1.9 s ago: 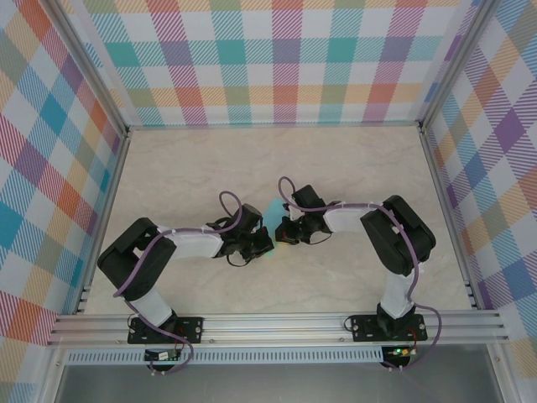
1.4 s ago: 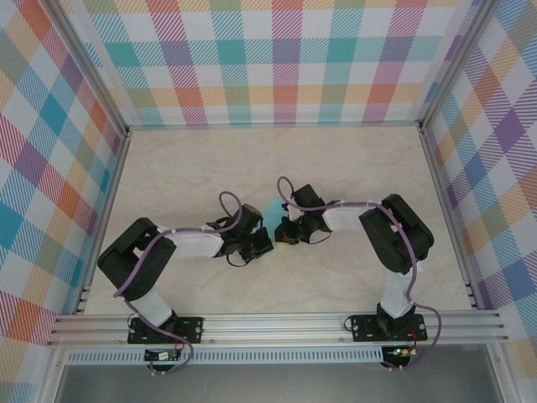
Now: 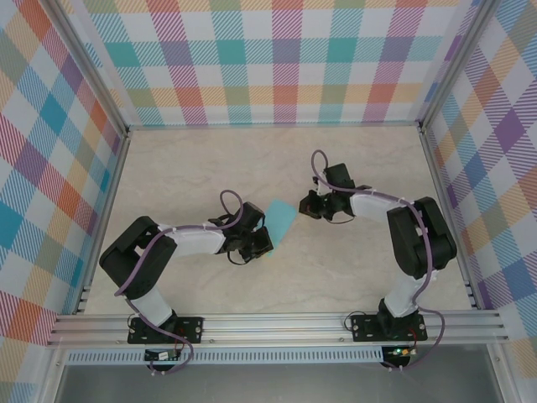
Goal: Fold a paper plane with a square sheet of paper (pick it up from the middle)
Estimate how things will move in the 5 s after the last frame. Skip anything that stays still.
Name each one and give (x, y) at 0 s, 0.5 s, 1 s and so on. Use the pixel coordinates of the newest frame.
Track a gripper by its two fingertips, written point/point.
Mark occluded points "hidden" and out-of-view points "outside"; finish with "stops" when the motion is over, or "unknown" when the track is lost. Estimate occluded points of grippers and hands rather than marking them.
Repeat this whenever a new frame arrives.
light blue folded paper: (273, 228) (273, 228) (273, 228) (273, 228) (273, 228) (273, 228) (273, 228) (273, 228) (273, 228) (276, 232) (280, 238)
robot's left gripper: (270, 251)/(270, 251) (270, 250)/(270, 250) (286, 230)/(286, 230) (284, 233)/(284, 233) (283, 241)/(283, 241) (275, 252)/(275, 252) (268, 259)/(268, 259) (238, 226)/(249, 223) (194, 237)/(220, 223) (196, 238)/(222, 224) (212, 239)/(235, 225)
robot's right gripper: (299, 211)/(299, 211) (287, 213)/(287, 213) (289, 216)/(289, 216) (289, 216)/(289, 216) (290, 216)/(290, 216) (290, 216)/(290, 216) (290, 215)/(290, 215) (277, 213)/(278, 213) (253, 227)/(255, 227) (256, 241)/(259, 241) (265, 239)/(276, 238)

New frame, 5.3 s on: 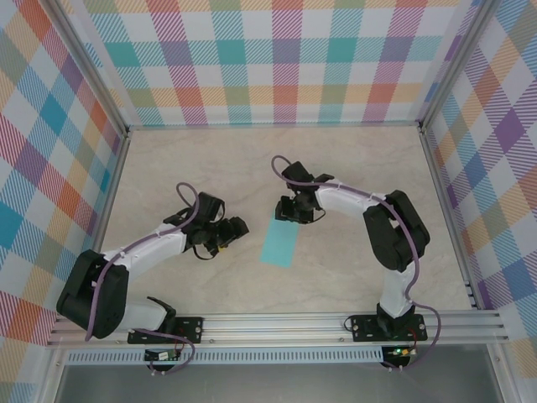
robot's left gripper: (228, 244)/(245, 233) (250, 252)/(263, 244) (254, 259)/(267, 251) (257, 260)/(267, 254) (259, 258)/(268, 254) (260, 258)/(269, 254) (265, 257)/(273, 253) (275, 249)/(283, 244) (283, 242)/(291, 238) stops
robot's right gripper: (279, 219)/(290, 220) (282, 216)/(292, 219) (285, 213)/(292, 219) (287, 214)/(293, 219) (287, 215)/(292, 219) (287, 215)/(292, 219) (287, 215)/(292, 219) (287, 215)/(292, 219) (287, 215)/(292, 219) (286, 214)/(292, 219) (290, 208)/(299, 213)

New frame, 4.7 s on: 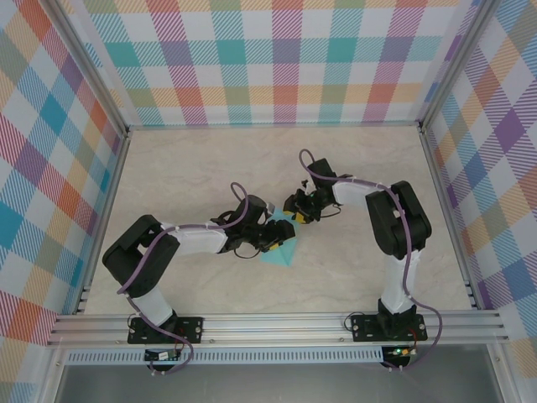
robot's left gripper: (283, 243)/(295, 236) (283, 242)/(289, 239) (281, 244)/(287, 241) (282, 244)/(286, 241) (276, 242)/(281, 239) (259, 233)/(265, 231) (276, 240)/(280, 238) (284, 239)/(287, 237) (284, 241)/(287, 240) stops
robot's right gripper: (285, 212)/(293, 218) (295, 222)/(305, 226) (293, 241)/(302, 244) (291, 242)/(295, 244) (291, 243)/(292, 243) (281, 241)/(281, 241) (288, 240)/(288, 240) (293, 242)/(293, 242) stops

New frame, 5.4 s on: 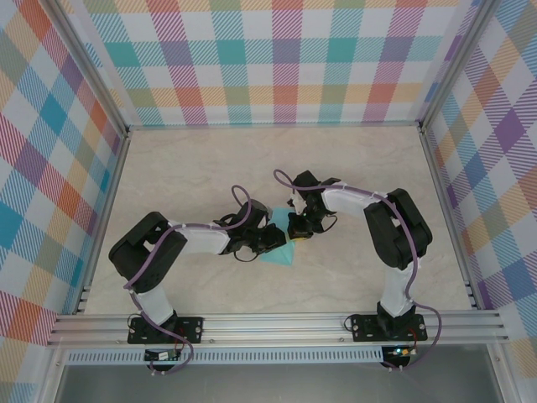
robot's right gripper: (292, 239)/(293, 239) (291, 239)/(292, 239) (291, 239)/(292, 239) (291, 239)/(292, 239) (291, 239)/(292, 239) (291, 239)/(292, 239) (297, 227)/(301, 226) (289, 238)/(289, 238) (290, 242)/(290, 242) stops

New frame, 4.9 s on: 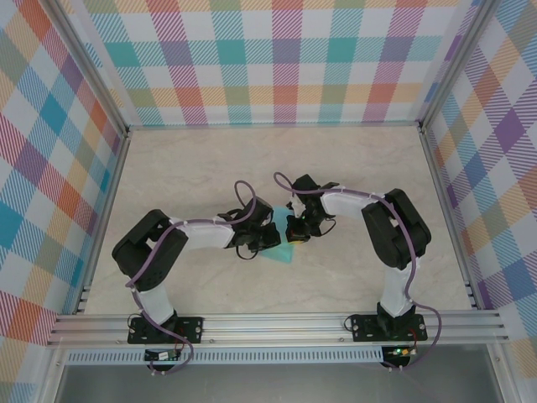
robot's left gripper: (275, 242)/(277, 241) (266, 233)/(268, 232) (271, 227)/(272, 227) (274, 232)/(274, 232) (263, 226)/(263, 226) (275, 233)/(275, 233) stops
robot's right gripper: (291, 242)/(291, 242) (291, 242)/(291, 242) (291, 242)/(291, 242) (291, 243)/(291, 243) (291, 243)/(291, 243) (290, 242)/(290, 242) (289, 236)/(289, 236) (277, 247)/(277, 247) (279, 256)/(279, 256) stops

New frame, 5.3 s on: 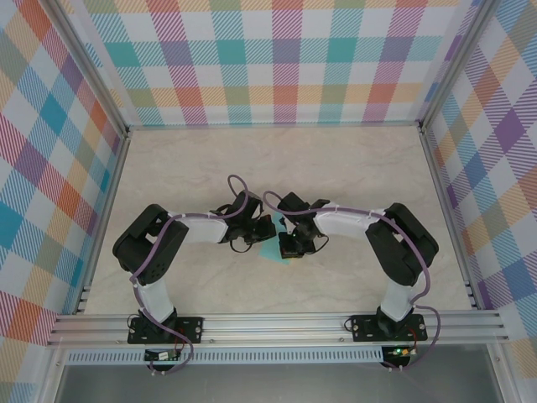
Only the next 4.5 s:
robot's left gripper: (274, 234)/(274, 234) (274, 234)/(274, 234) (274, 234)/(274, 234) (274, 234)/(274, 234) (273, 234)/(273, 234) (273, 234)/(273, 234) (273, 234)/(273, 234) (274, 234)/(274, 234) (279, 241)/(279, 241) (282, 246)/(282, 246)

